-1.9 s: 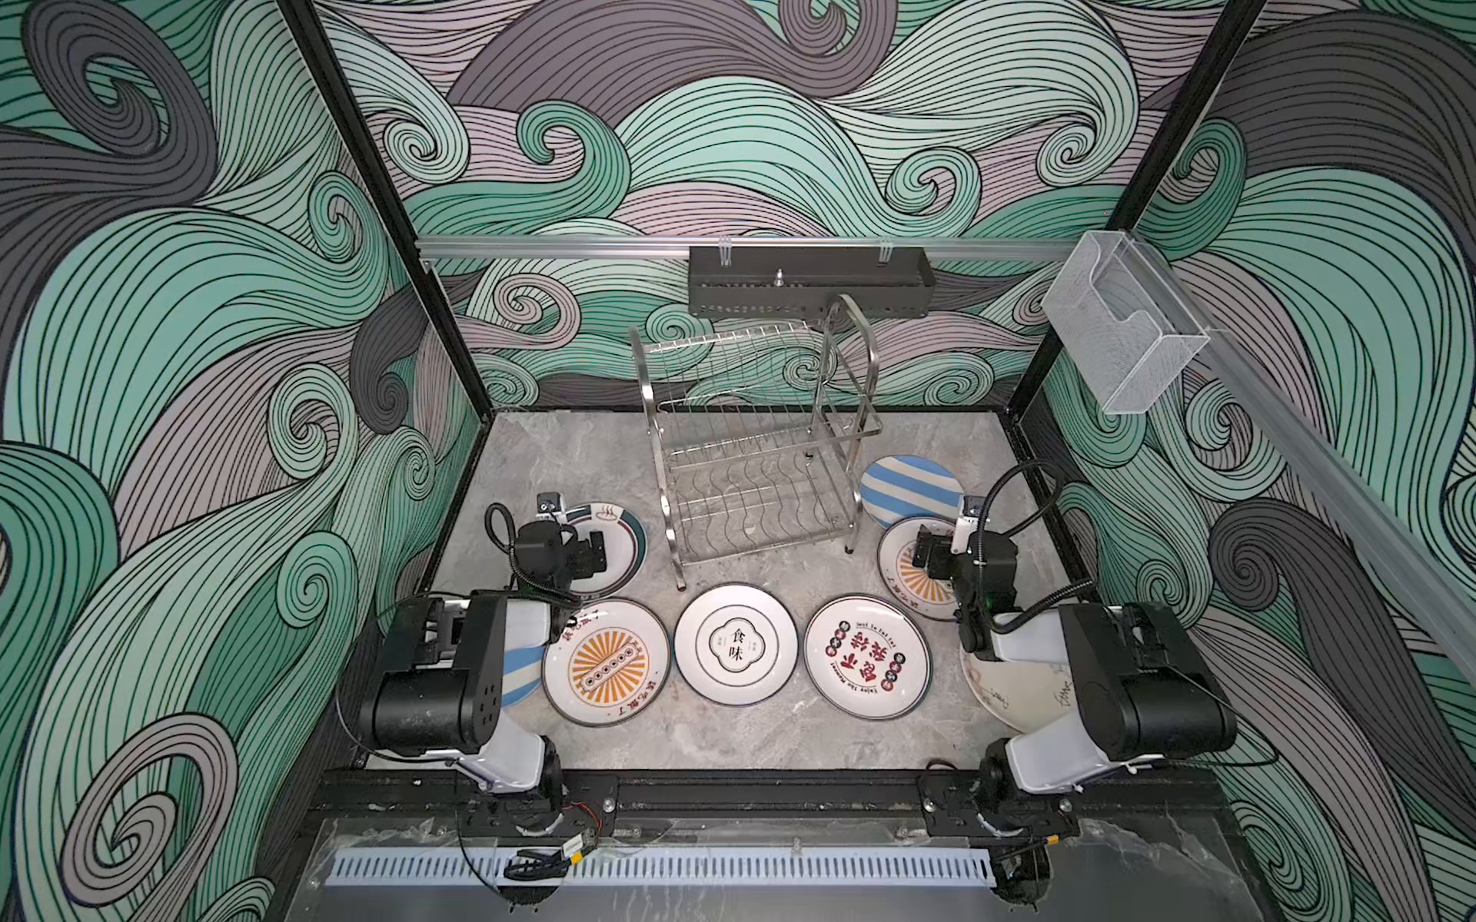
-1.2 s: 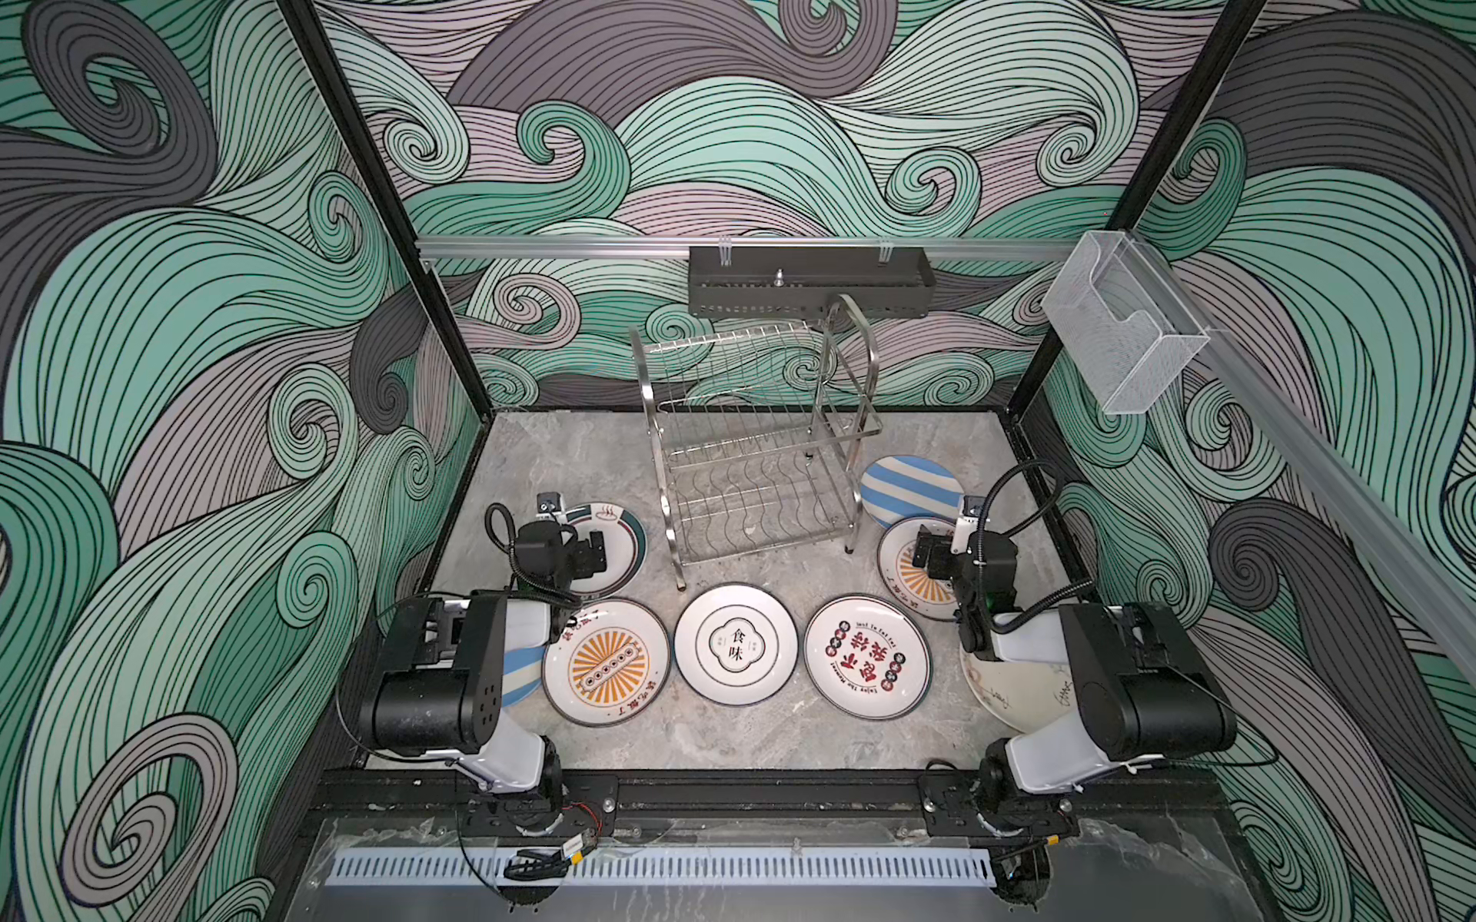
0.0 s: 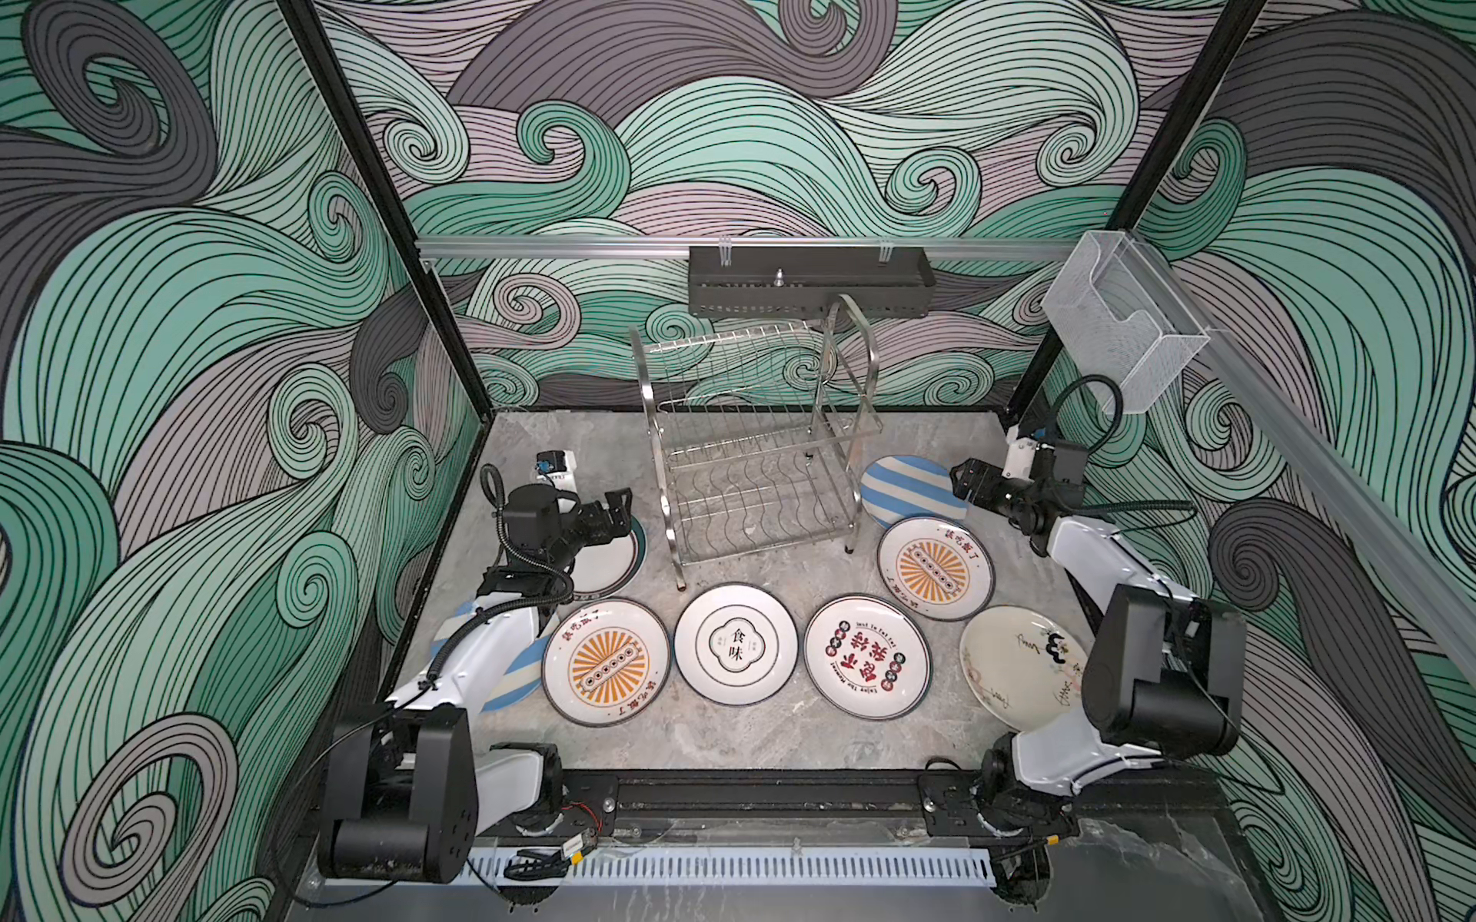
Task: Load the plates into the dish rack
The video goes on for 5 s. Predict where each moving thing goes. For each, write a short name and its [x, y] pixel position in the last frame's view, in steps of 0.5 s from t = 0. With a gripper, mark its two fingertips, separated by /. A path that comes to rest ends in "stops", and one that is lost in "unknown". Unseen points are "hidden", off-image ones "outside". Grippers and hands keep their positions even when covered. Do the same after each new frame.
robot's left gripper: [576, 495]/[626, 489] [588, 515]/[635, 506] [602, 523]/[648, 516] [601, 531]/[647, 521] [606, 573]/[654, 559] [651, 628]/[699, 628] [724, 612]/[770, 633] [772, 610]/[815, 640] [798, 612]/[840, 643] stops
robot's right gripper: [952, 470]/[994, 485] [964, 519]/[1007, 543] [962, 540]/[1000, 567] [970, 534]/[1005, 562] [862, 587]/[900, 595] [887, 639]/[931, 659] [894, 660]/[939, 685] [896, 661]/[930, 686] [899, 659]/[922, 679] [906, 656]/[918, 668] [911, 658]/[913, 660]

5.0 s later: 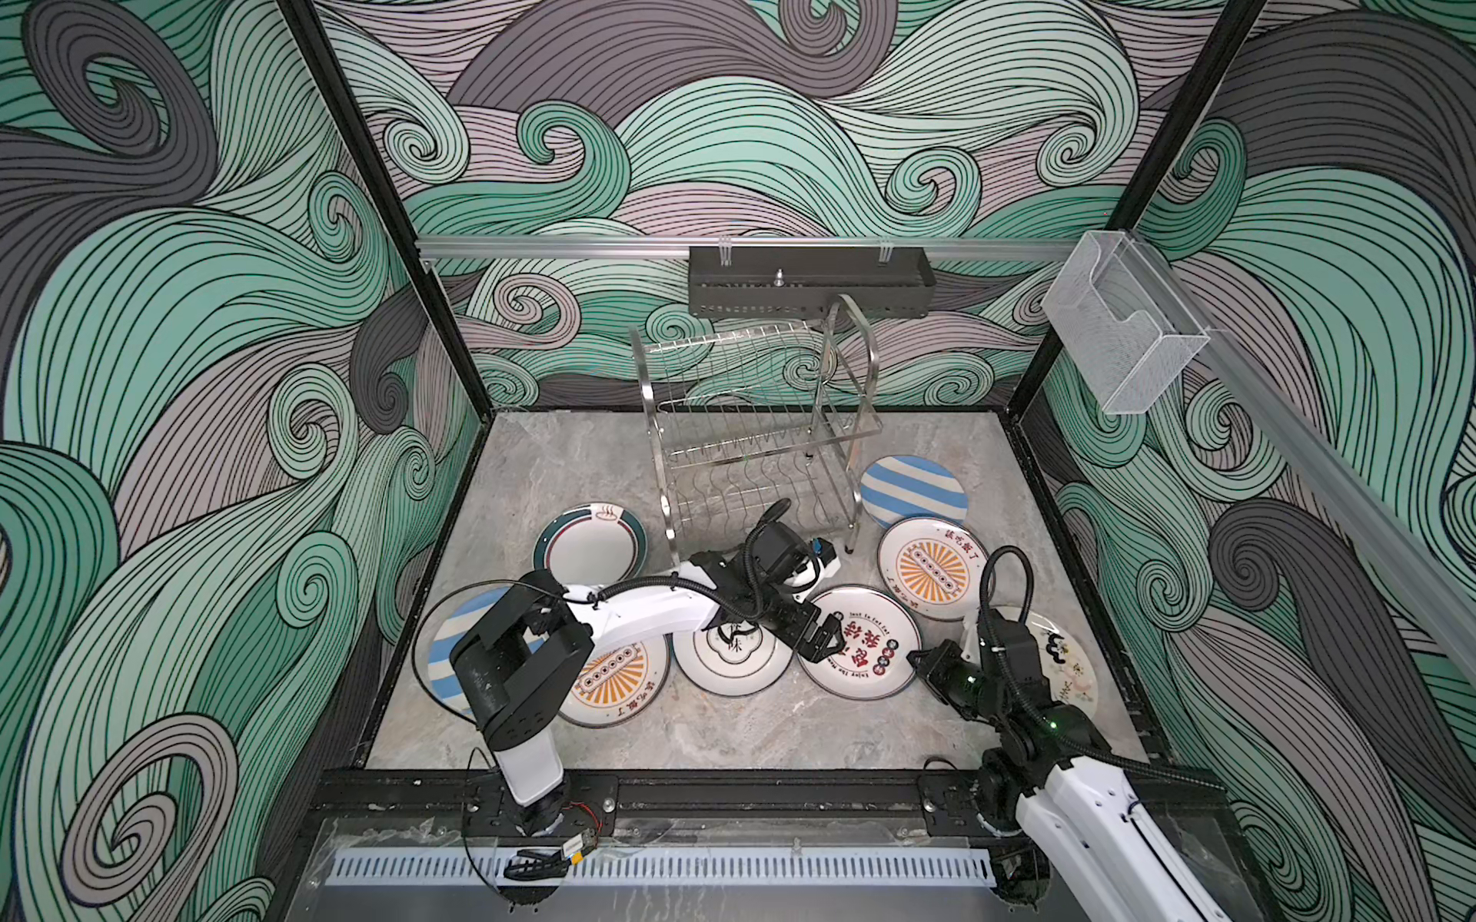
white plate with red characters: [860, 641] [874, 631] [871, 587] [855, 565] [842, 459] [836, 349] [837, 313] [830, 311] [819, 323] stops
robot's left gripper: [801, 615]/[842, 646] [786, 567]/[831, 598] [676, 523]/[726, 538] [642, 517]/[693, 530] [637, 526]/[686, 534] [658, 549]/[701, 555] stops
robot's right gripper: [911, 658]/[913, 660] [928, 642]/[931, 644] [930, 574]/[932, 575] [915, 557]/[917, 557] [910, 446]/[912, 446] [890, 321]/[894, 321] [886, 298]/[890, 298] [870, 300]/[873, 299] [859, 306]/[862, 305] stops

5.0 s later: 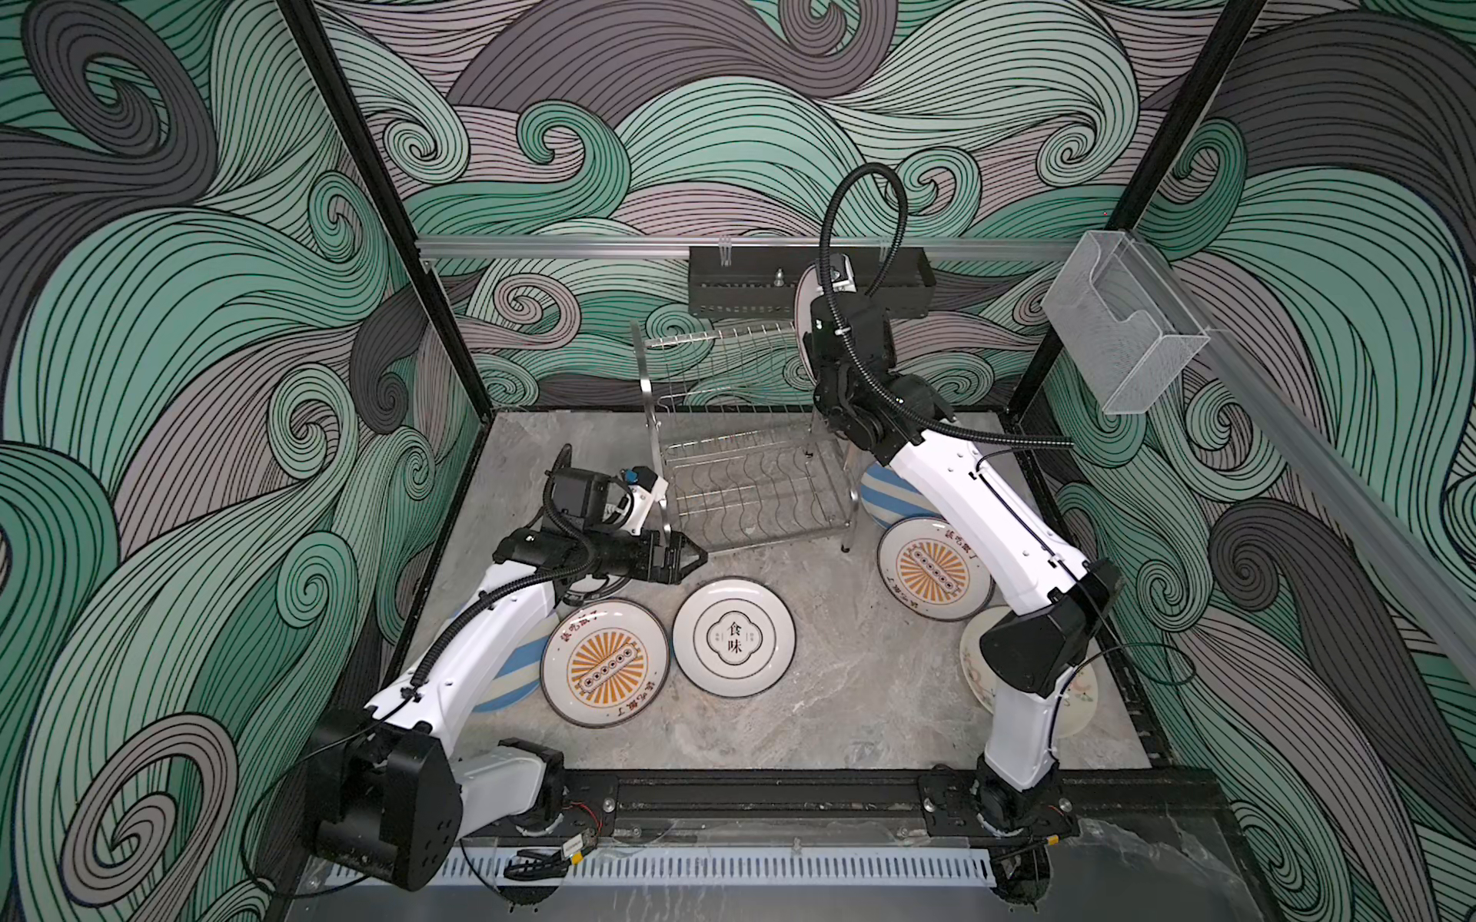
robot's left gripper: [666, 550]/[707, 558] [666, 550]/[707, 558] [665, 550]/[706, 557] [660, 547]/[703, 556] [653, 543]/[698, 552] [631, 587]/[678, 584] [638, 626]/[684, 618] [654, 631]/[701, 631] [663, 632]/[709, 634] [675, 623]/[721, 629] [680, 627]/[726, 635]
robot's right gripper: [858, 316]/[862, 315] [858, 321]/[873, 318] [853, 319]/[887, 312] [846, 320]/[908, 307] [850, 383]/[920, 366] [843, 544]/[893, 529] [804, 634]/[842, 630] [791, 638]/[824, 635] [788, 647]/[821, 646] [784, 642]/[814, 642] [780, 631]/[805, 634]

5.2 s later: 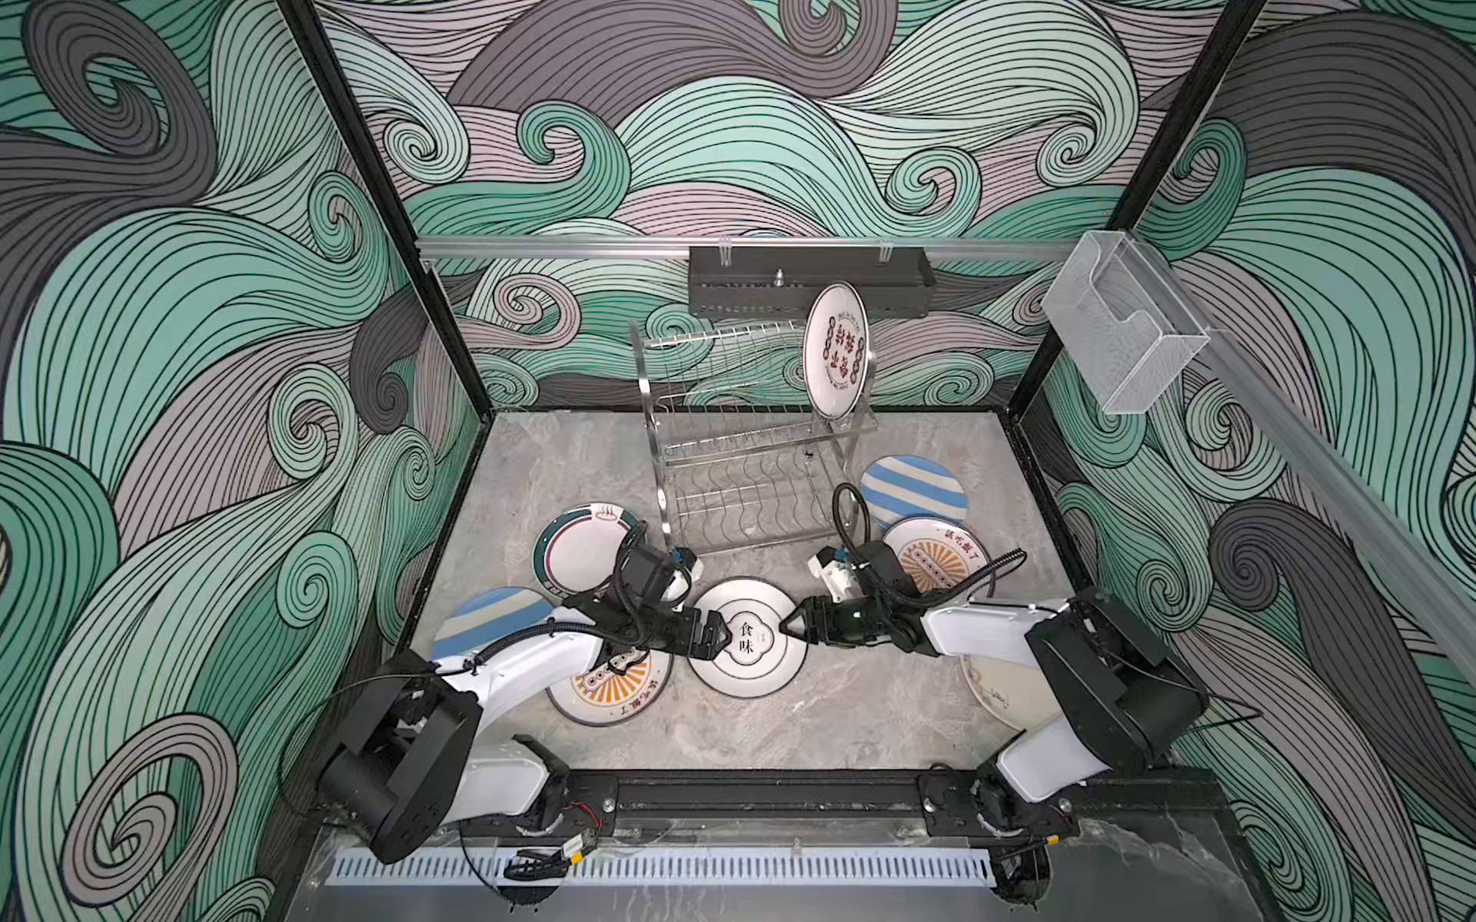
white plate with black emblem: [747, 636] [757, 638] [761, 640] [770, 635] [781, 576] [784, 450] [801, 358] [807, 312] [801, 318] stops
robot's left gripper: [684, 627]/[730, 636] [699, 627]/[742, 640] [702, 624]/[745, 638] [678, 579]/[727, 590] [621, 534]/[672, 534] [625, 539]/[674, 543] [633, 543]/[680, 547] stops
robot's right gripper: [781, 628]/[803, 632] [793, 628]/[805, 631] [802, 630]/[805, 631] [823, 629]/[825, 629] [836, 574]/[838, 574] [840, 428]/[843, 427] [850, 334]/[854, 334] [860, 311]/[865, 310] [843, 317]/[847, 317] [852, 316]/[856, 316] [845, 328]/[849, 328]

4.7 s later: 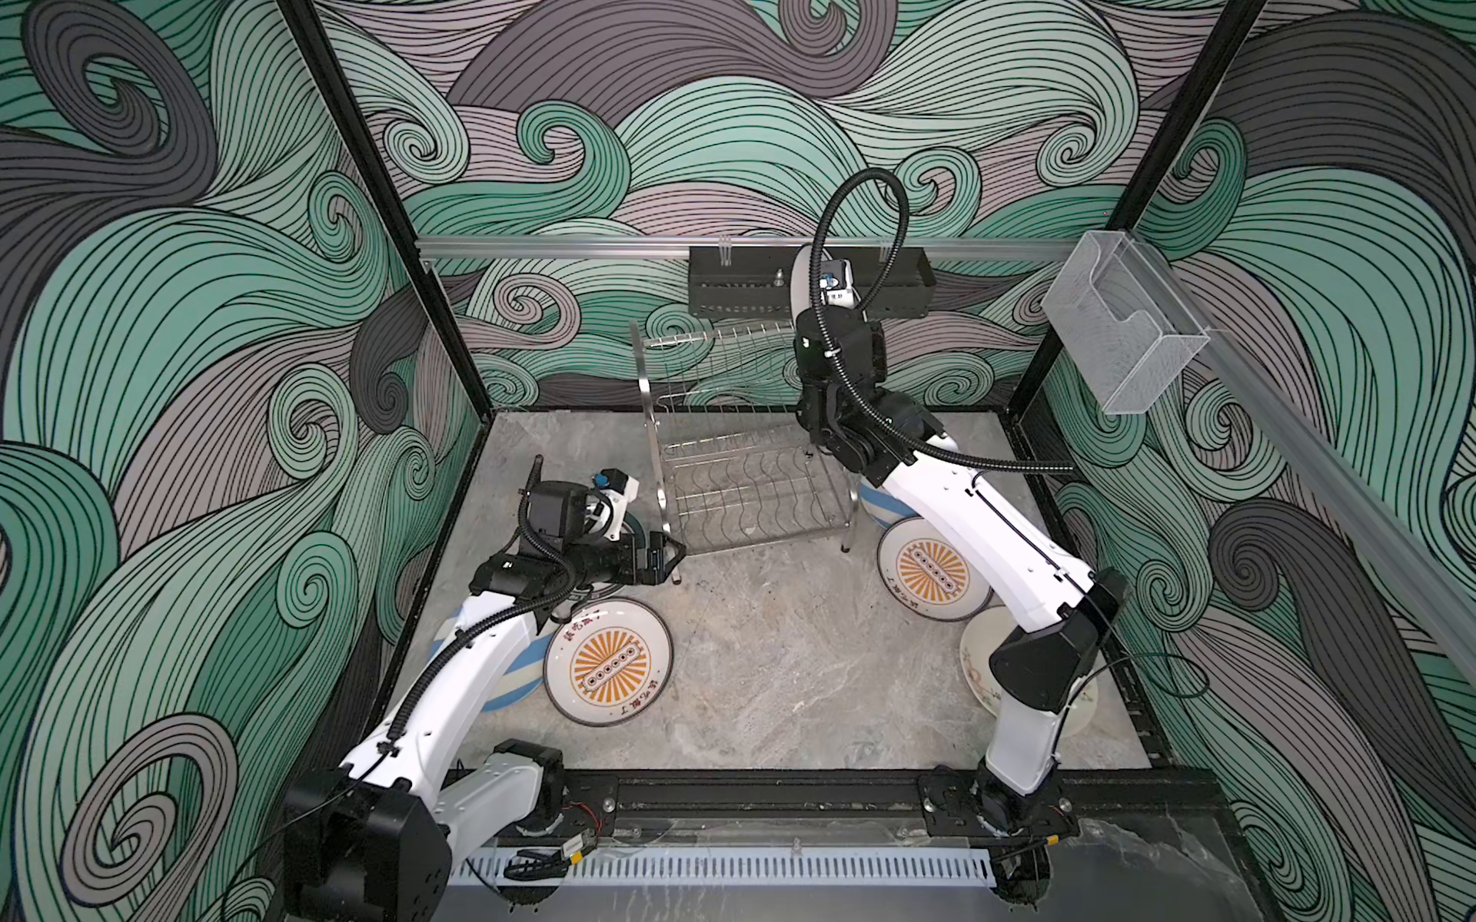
white plate with black emblem: [809, 316] [803, 331] [802, 338] [811, 346] [819, 352] stops
robot's left gripper: [640, 546]/[686, 551] [640, 546]/[686, 552] [640, 546]/[686, 552] [640, 546]/[686, 552] [640, 546]/[686, 552] [639, 545]/[685, 551] [625, 549]/[674, 550] [564, 599]/[619, 580] [541, 639]/[595, 608] [542, 651]/[591, 616] [568, 647]/[613, 614]
robot's right gripper: [853, 318]/[857, 317] [841, 334]/[844, 333] [843, 335]/[847, 334] [842, 344]/[855, 344] [839, 344]/[867, 342] [849, 331]/[893, 327] [860, 427]/[913, 411] [811, 563]/[849, 543] [796, 612]/[829, 592] [785, 621]/[818, 603] [770, 618]/[803, 601]

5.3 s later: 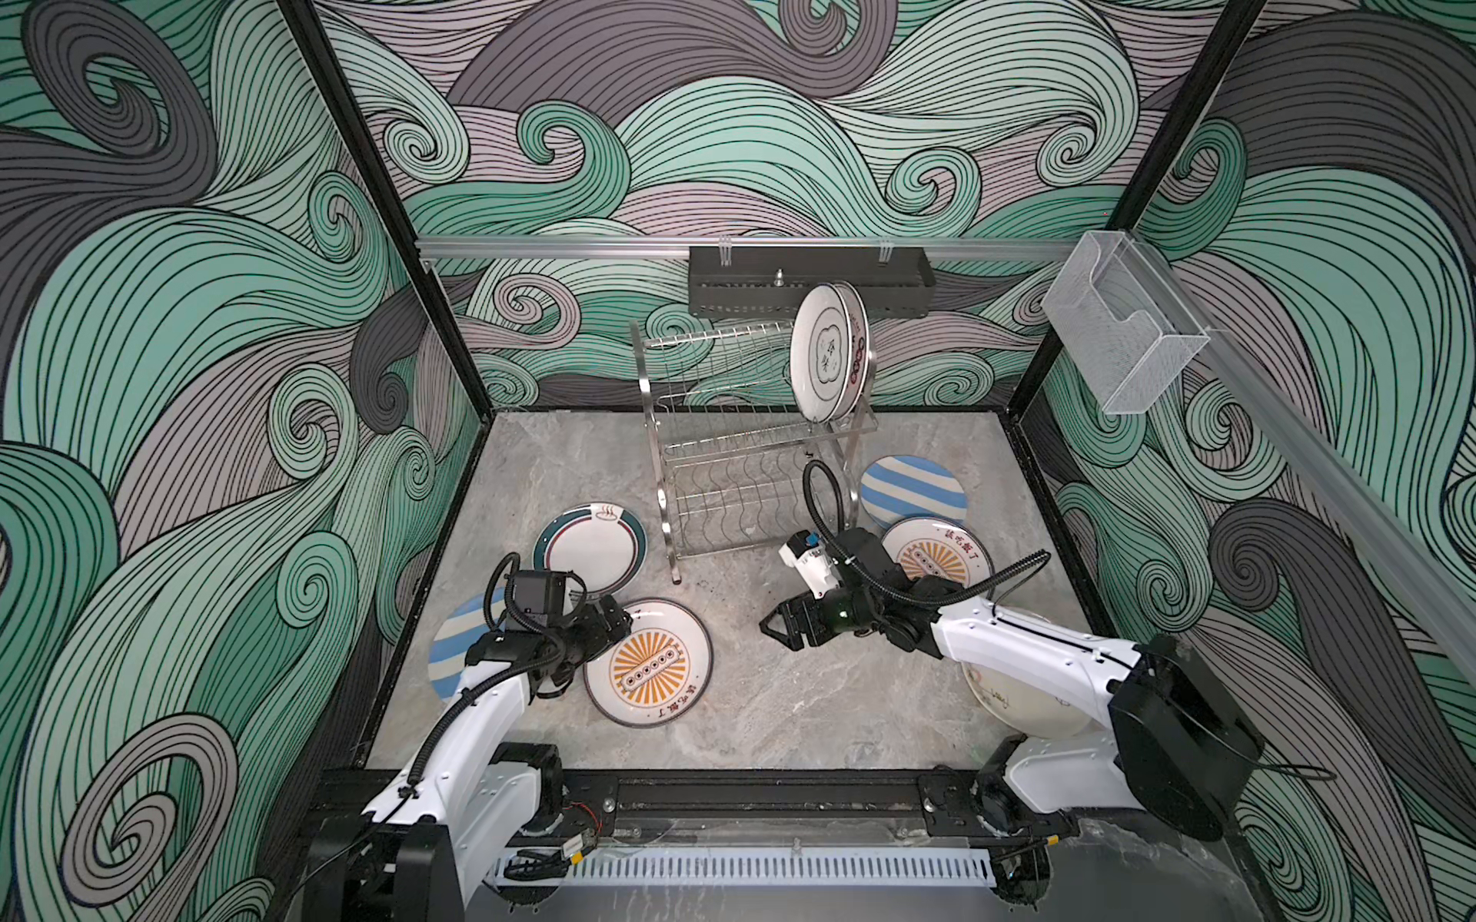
orange sunburst plate: [648, 662] [664, 664] [684, 661] [702, 659] [719, 660] [721, 656] [743, 637] [778, 598] [788, 454] [800, 333] [800, 337]
robot's left gripper: [586, 648]/[629, 616] [605, 657]/[648, 628] [625, 660]/[669, 637] [648, 664]/[694, 652] [664, 661]/[712, 657] [667, 652]/[715, 649] [656, 617]/[707, 617] [613, 594]/[665, 584] [615, 596]/[666, 586] stops
robot's right gripper: [761, 627]/[794, 611] [755, 645]/[786, 632] [746, 656]/[776, 645] [739, 646]/[766, 640] [743, 643]/[762, 639] [758, 638]/[764, 637] [785, 621]/[787, 621] [827, 583]/[829, 582] [848, 437]/[852, 436] [850, 322]/[854, 321] [838, 322]/[843, 321]

